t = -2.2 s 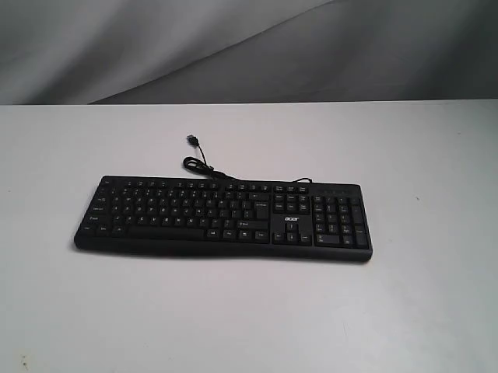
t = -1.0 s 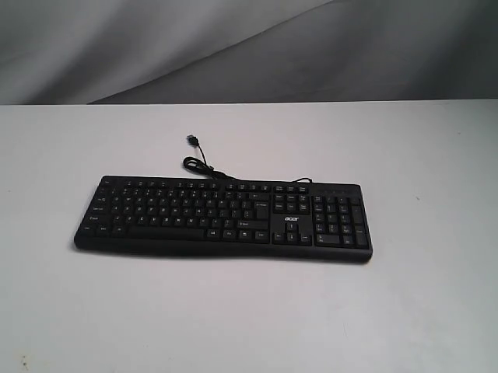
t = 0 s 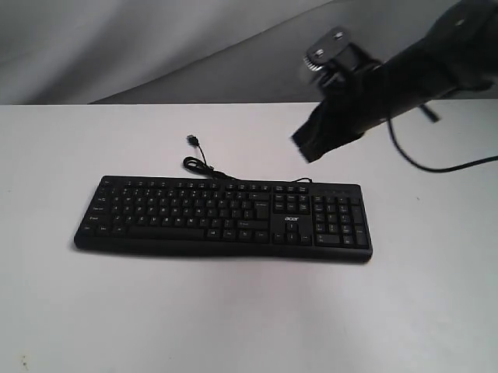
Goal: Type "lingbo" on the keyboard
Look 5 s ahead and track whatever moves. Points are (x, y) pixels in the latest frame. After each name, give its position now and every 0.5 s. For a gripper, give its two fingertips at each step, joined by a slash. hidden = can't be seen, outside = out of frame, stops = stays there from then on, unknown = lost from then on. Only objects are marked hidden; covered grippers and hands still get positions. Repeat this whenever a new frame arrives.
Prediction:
robot's right gripper: (290, 144)/(290, 144) (209, 209)/(209, 209) (200, 197)/(200, 197) (204, 207)/(204, 207) (206, 206)/(206, 206) (208, 208)/(208, 208) (209, 208)/(209, 208) (194, 196)/(194, 196) (193, 200)/(193, 200) (193, 201)/(193, 201) (168, 212)/(168, 212)

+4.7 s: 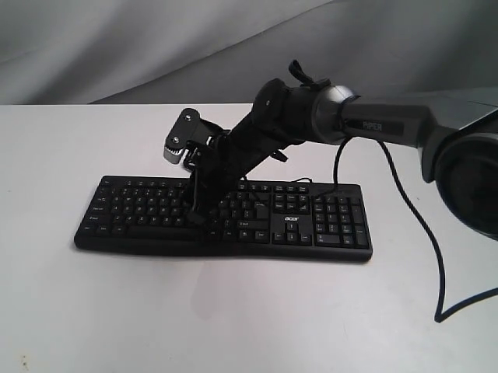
robot's right gripper: (187, 200)/(187, 200) (169, 216)/(169, 216) (173, 220)/(173, 220) (174, 216)/(174, 216) (157, 201)/(157, 201) (159, 208)/(159, 208) (158, 208)/(158, 208) (158, 216)/(158, 216) (161, 218)/(161, 218) (162, 216)/(162, 216) (202, 196)/(202, 196)

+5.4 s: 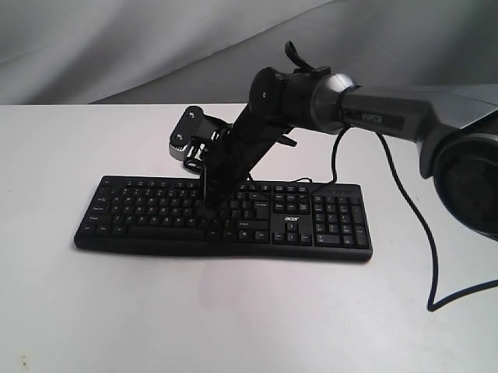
robot's right gripper: (202, 197)/(202, 197) (202, 197)/(202, 197) (204, 202)/(204, 202) (204, 202)/(204, 202) (188, 107)/(188, 107) outside outside outside outside outside outside

